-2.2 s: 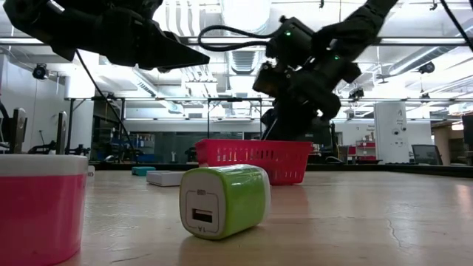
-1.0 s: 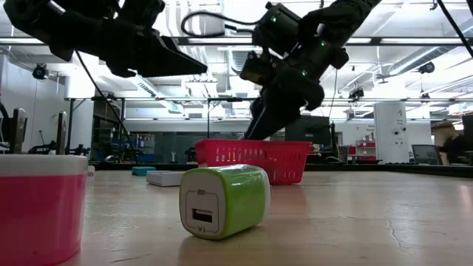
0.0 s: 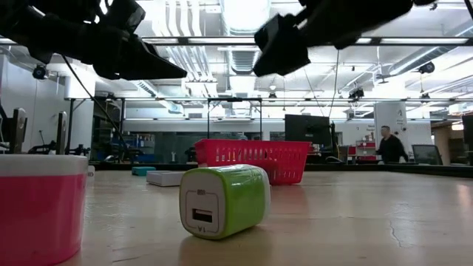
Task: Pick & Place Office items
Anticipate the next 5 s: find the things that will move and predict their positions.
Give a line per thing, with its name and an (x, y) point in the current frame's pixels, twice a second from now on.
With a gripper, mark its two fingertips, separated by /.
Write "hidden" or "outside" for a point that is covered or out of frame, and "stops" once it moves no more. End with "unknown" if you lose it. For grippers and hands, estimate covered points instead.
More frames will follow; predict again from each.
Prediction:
green USB charger: (225, 202) (225, 202) (225, 202) (225, 202) (225, 202) (225, 202) (223, 203) (217, 203) (168, 158) (168, 52) (207, 39)
robot's right gripper: (303, 45)/(260, 73) (287, 113)/(234, 129) (289, 145)/(223, 152) (273, 156)/(211, 158) (269, 151)/(209, 154) (268, 198)/(205, 189) (252, 211)/(215, 202) (237, 223)/(211, 212) (173, 185)/(156, 175) (161, 51)/(155, 57) (214, 26)/(207, 35)

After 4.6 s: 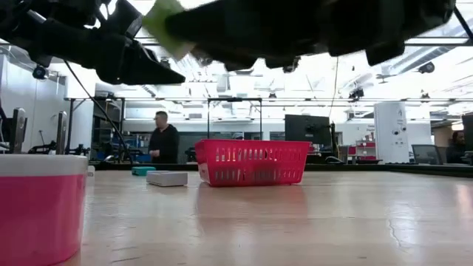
green USB charger: (171, 28) (217, 42) (219, 94) (221, 135) (223, 139) (224, 141) hidden hidden hidden hidden hidden
robot's left gripper: (185, 79)/(183, 80) (186, 78)/(184, 78) (187, 78)/(184, 78) (187, 78)/(184, 78) (187, 78)/(184, 78) (187, 78)/(184, 78) (187, 78)/(184, 78) (187, 78)/(184, 78) (184, 86)/(181, 87) (172, 105)/(165, 106) (171, 120)/(154, 120)
robot's right gripper: (171, 30)/(166, 39) (214, 43)/(209, 50) (217, 115)/(217, 116) (221, 142)/(222, 141) (224, 146)/(224, 145) (225, 148)/(226, 147) (226, 151)/(228, 148) (218, 140)/(221, 138) (207, 76)/(210, 78) (239, 41)/(233, 46) (260, 62)/(251, 64)

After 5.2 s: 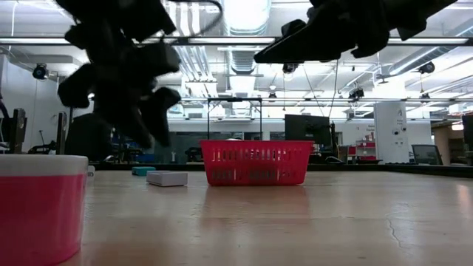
small flat white box: (167, 178) (167, 178) (167, 178) (167, 178) (167, 178) (167, 178) (167, 178) (168, 178) (169, 178) (170, 171) (177, 138)
robot's left gripper: (168, 145)/(150, 147) (175, 159)/(150, 165) (180, 157)/(155, 165) (182, 154)/(158, 160) (180, 172)/(146, 182) (180, 179)/(147, 188) (174, 183)/(143, 190) (163, 187)/(145, 191) (163, 187)/(147, 191) (163, 183)/(148, 186) (175, 146)/(163, 148)
robot's right gripper: (266, 57)/(256, 60) (291, 53)/(279, 58) (299, 51)/(285, 57) (299, 51)/(286, 58) (300, 54)/(287, 60) (301, 55)/(287, 62) (301, 55)/(287, 62) (302, 54)/(288, 61) (302, 54)/(288, 61) (302, 54)/(288, 60) (299, 48)/(286, 55)

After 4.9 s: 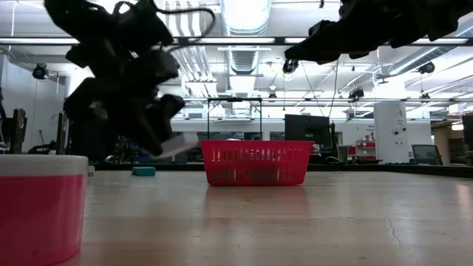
small flat white box: (174, 145) (188, 112) (202, 79) (221, 69) (248, 91) (253, 108) (253, 123) (248, 136) hidden hidden hidden
robot's left gripper: (172, 154)/(160, 156) (187, 117)/(180, 118) (205, 84)/(201, 84) (215, 67)/(215, 65) (244, 98)/(246, 97) (254, 117)/(256, 117) (251, 125)/(254, 125) (243, 140)/(246, 139) (234, 144)/(237, 144) (230, 147)/(232, 147) (222, 155)/(225, 154)
robot's right gripper: (300, 49)/(286, 56) (295, 36)/(283, 45) (301, 12)/(290, 22) (312, 24)/(302, 32) (312, 40)/(303, 45) (313, 49)/(305, 51) (312, 50)/(305, 51) (313, 46)/(306, 48) (313, 43)/(306, 46) (314, 40)/(307, 43) (315, 35)/(308, 39)

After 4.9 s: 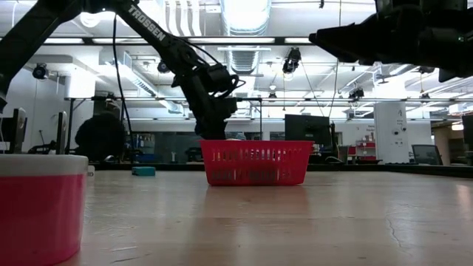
robot's left gripper: (223, 154)/(225, 154) (222, 155)/(225, 155) (224, 152)/(228, 152) (233, 131)/(236, 131) (241, 73)/(242, 71) (197, 56)/(196, 50) (184, 67)/(182, 61) (185, 67)/(183, 63) (187, 64)/(186, 60) (188, 59)/(187, 55) (188, 56)/(187, 52)
robot's right gripper: (315, 35)/(308, 39) (315, 35)/(308, 39) (315, 38)/(308, 41) (315, 39)/(307, 43) (315, 43)/(307, 47) (300, 47)/(293, 51) (277, 61)/(264, 69) (300, 39)/(263, 65) (240, 90)/(203, 114) (161, 77)/(137, 108) (48, 81)/(62, 122)

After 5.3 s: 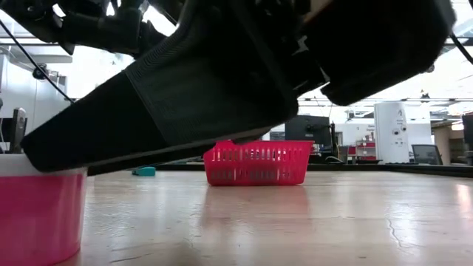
pink and white charger: (35, 207) (35, 207) (33, 205) (31, 204) (27, 195) (14, 156) (10, 89) (30, 19) (74, 15) (133, 46) (168, 65)
robot's right gripper: (37, 151)/(62, 167) (41, 162)/(65, 176) outside/(39, 197) outside/(44, 200) (6, 191)/(30, 192) outside/(8, 174) outside outside outside/(71, 20) (125, 49)/(131, 64) (186, 66)/(191, 74)

